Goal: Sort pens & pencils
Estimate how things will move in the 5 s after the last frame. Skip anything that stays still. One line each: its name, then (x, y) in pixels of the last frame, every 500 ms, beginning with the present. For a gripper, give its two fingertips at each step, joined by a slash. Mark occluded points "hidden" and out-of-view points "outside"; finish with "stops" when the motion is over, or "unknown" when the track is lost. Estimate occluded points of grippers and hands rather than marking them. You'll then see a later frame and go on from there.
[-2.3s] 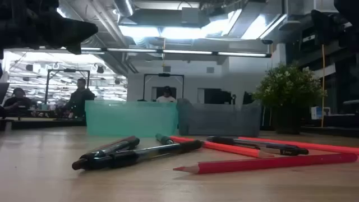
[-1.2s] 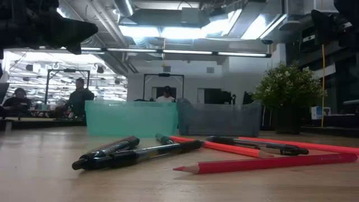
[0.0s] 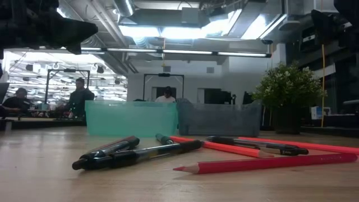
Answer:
robot's left gripper: (98, 29)/(96, 27) (98, 29)/(96, 27) (98, 29)/(96, 27) (98, 28)/(96, 27) (98, 28)/(96, 27) (98, 29)/(96, 27) (98, 29)/(96, 27) (98, 30)/(96, 28) (99, 38)/(97, 36) outside (81, 14)/(82, 11)
robot's right gripper: (333, 9)/(312, 18) (333, 9)/(312, 19) (333, 9)/(312, 19) (333, 9)/(312, 19) (333, 9)/(312, 19) (333, 9)/(312, 19) (333, 9)/(312, 18) (333, 4)/(312, 16) (306, 21)/(293, 33) outside outside

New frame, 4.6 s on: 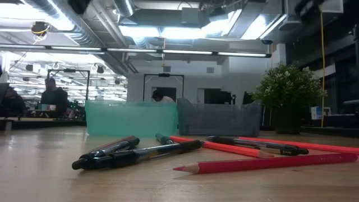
robot's left gripper: outside (75, 21)/(76, 18) (78, 29)/(79, 27) (73, 34)/(74, 32) (74, 34)/(75, 32) (74, 32)/(75, 30) (74, 34)/(74, 33) (74, 35)/(75, 33) (74, 35)/(75, 33) (73, 35)/(74, 33) (66, 31)/(67, 29)
robot's right gripper: outside outside/(325, 8) (334, 83)/(329, 92) (307, 93)/(311, 99) (294, 90)/(300, 97) (295, 118)/(302, 123) (310, 146)/(317, 148) (275, 122)/(284, 134) (257, 120)/(266, 130) (243, 130)/(248, 133) (240, 133)/(245, 134)

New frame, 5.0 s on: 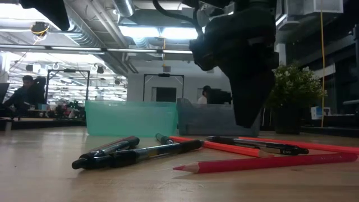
black retractable pen: (258, 145) (258, 145) (258, 145) (259, 145) (260, 145) (260, 145) (260, 145) (261, 144) (268, 142) (264, 128) (240, 88)
robot's right gripper: (240, 133)/(245, 134) (234, 132)/(244, 133) (228, 132)/(240, 133) (234, 152)/(246, 152) (235, 152)/(247, 153) (240, 156)/(252, 155) (253, 165)/(264, 163) (259, 164)/(265, 163) (256, 160)/(259, 159) (250, 140)/(253, 141) (233, 80)/(234, 79)

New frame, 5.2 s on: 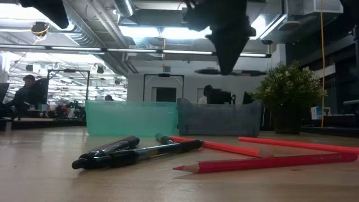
black retractable pen: (231, 72) (219, 82) (225, 107) (222, 121) hidden hidden hidden hidden hidden hidden hidden
robot's right gripper: (225, 79)/(226, 79) (216, 86)/(217, 85) (224, 115)/(224, 114) (218, 120)/(220, 118) (216, 95)/(219, 96) (199, 69)/(200, 78) (206, 134)/(200, 139) (178, 104)/(172, 112) (190, 121)/(176, 126) (187, 142)/(174, 142) (182, 141)/(170, 141)

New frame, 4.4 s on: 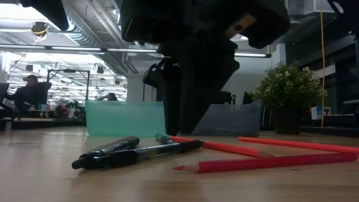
black retractable pen: (137, 155) (137, 155) (137, 155) (137, 155) (146, 152) (151, 149) (154, 133) (171, 106) (184, 100) (185, 98) (191, 95)
black retractable pen: (110, 149) (110, 149) (110, 149) (110, 149) (96, 150) (88, 150) stops
robot's left gripper: (65, 31)/(66, 29) (65, 31)/(66, 29) (65, 31)/(66, 29) (65, 31)/(65, 30) (65, 31)/(65, 30) (65, 31)/(65, 30) (65, 31)/(65, 30) (65, 31)/(66, 30) (65, 31)/(66, 30) (65, 31)/(65, 30) (58, 29)/(58, 28)
robot's right gripper: (187, 142)/(174, 142) (182, 141)/(170, 141) (173, 145)/(162, 145) (174, 163)/(162, 161) (167, 165)/(162, 164) (164, 164)/(162, 164) (168, 153)/(166, 153) (179, 111)/(177, 112) (193, 109)/(191, 109) (188, 106)/(186, 105) (195, 104)/(194, 104)

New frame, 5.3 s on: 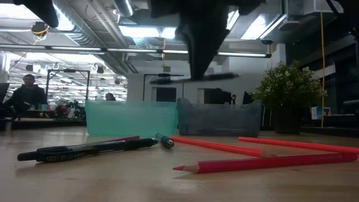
black retractable pen: (195, 79) (208, 43) (219, 73) (220, 92) (221, 105) hidden hidden hidden hidden hidden hidden
robot's left gripper: (55, 28)/(55, 26) (54, 28)/(54, 26) (54, 28)/(54, 26) (54, 28)/(54, 26) (55, 28)/(55, 26) (56, 27)/(56, 26) (56, 27)/(56, 26) (56, 27)/(56, 26) (59, 29)/(59, 28) (70, 32)/(70, 32) (74, 39)/(73, 40)
robot's right gripper: (198, 83)/(197, 83) (211, 49)/(210, 49) (217, 77)/(217, 76) (215, 96)/(215, 95) (217, 108)/(217, 108) (215, 114)/(215, 113) (216, 114)/(215, 113) (203, 73)/(201, 77) (166, 89)/(174, 97) (176, 86)/(185, 92) (169, 92)/(180, 99)

